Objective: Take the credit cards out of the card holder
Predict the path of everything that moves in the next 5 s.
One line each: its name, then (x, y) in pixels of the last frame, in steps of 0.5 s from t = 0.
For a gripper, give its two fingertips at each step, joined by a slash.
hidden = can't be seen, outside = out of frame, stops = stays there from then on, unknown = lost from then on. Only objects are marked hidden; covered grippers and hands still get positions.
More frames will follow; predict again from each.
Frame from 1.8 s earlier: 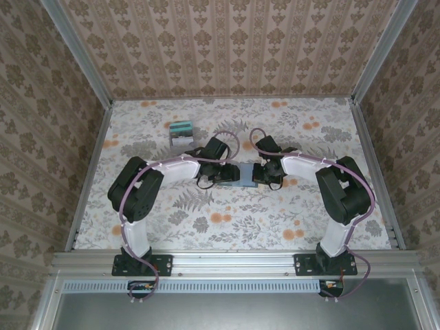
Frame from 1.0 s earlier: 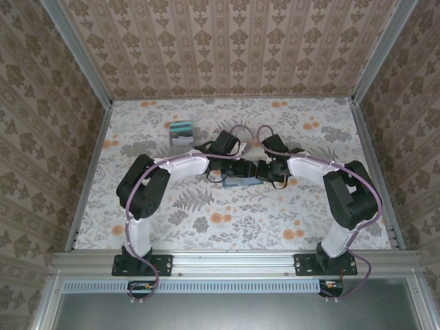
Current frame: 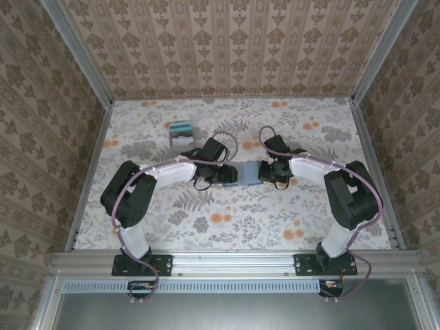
robot's left gripper: (223, 179)/(234, 178) (231, 175)/(241, 174) (249, 172)/(258, 172) (237, 172)/(246, 172) (226, 174)/(227, 174) (225, 179)/(225, 179) stops
robot's right gripper: (264, 177)/(264, 178) (264, 179)/(264, 179) (268, 178)/(269, 178) (267, 177)/(268, 177) (256, 171)/(257, 172) (241, 174)/(243, 175) (240, 175)/(243, 177) (241, 177)/(242, 177) (245, 176)/(245, 176) stops

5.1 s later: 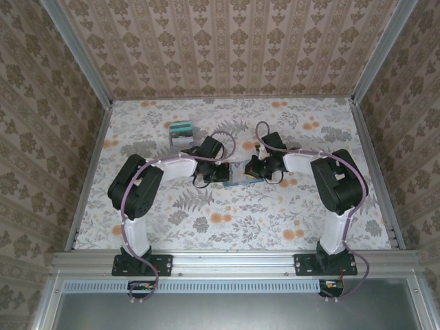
white credit card: (241, 172) (253, 166) (254, 152) (240, 138) (212, 134) (189, 138) (180, 142) stops
robot's left gripper: (226, 179)/(226, 179) (226, 178)/(226, 178) (220, 156)/(229, 153) (211, 143)/(222, 137) (168, 143)/(187, 133) (139, 162)/(160, 149) (131, 176)/(153, 162) (130, 179)/(152, 165) stops
robot's right gripper: (246, 173)/(246, 174) (259, 170)/(259, 170) (260, 150)/(260, 151) (246, 137)/(247, 137) (218, 137)/(218, 137) (195, 137)/(196, 136) (188, 141)/(188, 140) (186, 137)/(186, 136) (187, 136)/(187, 135) (190, 139)/(191, 139) (190, 136)/(191, 131)

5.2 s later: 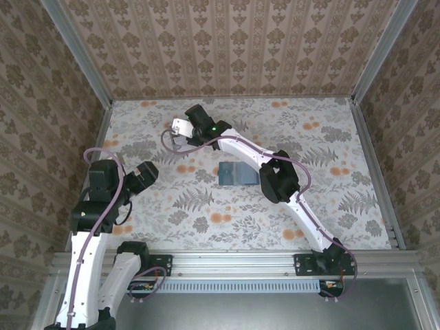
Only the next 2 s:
robot's left gripper: (130, 182)/(152, 168) (133, 177)/(155, 165) (128, 171)/(152, 162) (125, 162)/(149, 157) (126, 161)/(150, 157)
robot's right gripper: (191, 134)/(192, 128) (202, 133)/(213, 120) (264, 125)/(289, 119) (306, 146)/(331, 149) (303, 150)/(326, 153)

